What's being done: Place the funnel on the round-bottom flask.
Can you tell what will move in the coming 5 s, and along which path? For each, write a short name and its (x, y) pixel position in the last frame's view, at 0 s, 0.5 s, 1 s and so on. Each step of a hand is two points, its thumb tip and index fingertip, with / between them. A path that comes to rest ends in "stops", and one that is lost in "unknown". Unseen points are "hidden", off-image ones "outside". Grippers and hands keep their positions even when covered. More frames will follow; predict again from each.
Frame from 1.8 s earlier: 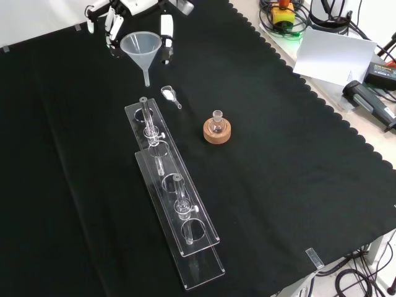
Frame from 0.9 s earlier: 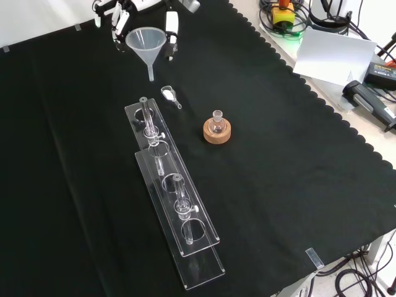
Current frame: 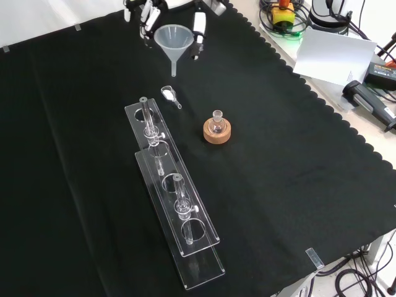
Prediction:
translucent plastic funnel: (174, 44) (187, 50) (196, 57) (203, 63) (209, 70) (213, 75) (214, 78) (214, 81) (213, 83) (211, 85) (210, 87)
white and black five-fingered robot hand: (194, 58)/(149, 47) (208, 63)/(164, 53) (217, 68)/(172, 60) (224, 73)/(180, 67) (230, 80)/(187, 75) (234, 85)/(191, 81) (234, 88)/(192, 84) (234, 91)/(192, 86) (233, 93)/(191, 88) (232, 95)/(190, 90) (231, 97)/(189, 92)

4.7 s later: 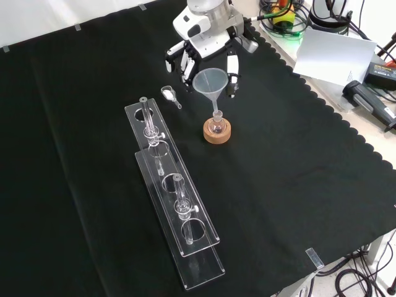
translucent plastic funnel: (211, 86) (210, 87) (209, 88) (209, 88) (212, 84) (214, 83) (214, 84) (213, 86) (211, 90) (210, 94) (210, 95)
white and black five-fingered robot hand: (231, 96)/(189, 91) (230, 97)/(188, 92) (229, 99)/(187, 93) (229, 98)/(188, 92) (232, 95)/(190, 90) (233, 94)/(192, 88) (234, 95)/(193, 89) (232, 97)/(191, 91) (231, 101)/(190, 95) (229, 104)/(189, 97) (228, 106)/(189, 99)

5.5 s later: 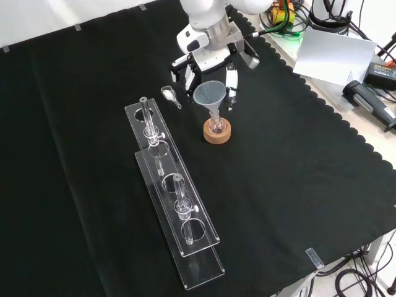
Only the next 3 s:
white and black five-fingered robot hand: (229, 109)/(191, 101) (231, 110)/(192, 102) (233, 112)/(195, 105) (235, 113)/(194, 107) (236, 110)/(189, 103) (235, 104)/(181, 94) (235, 98)/(174, 86)

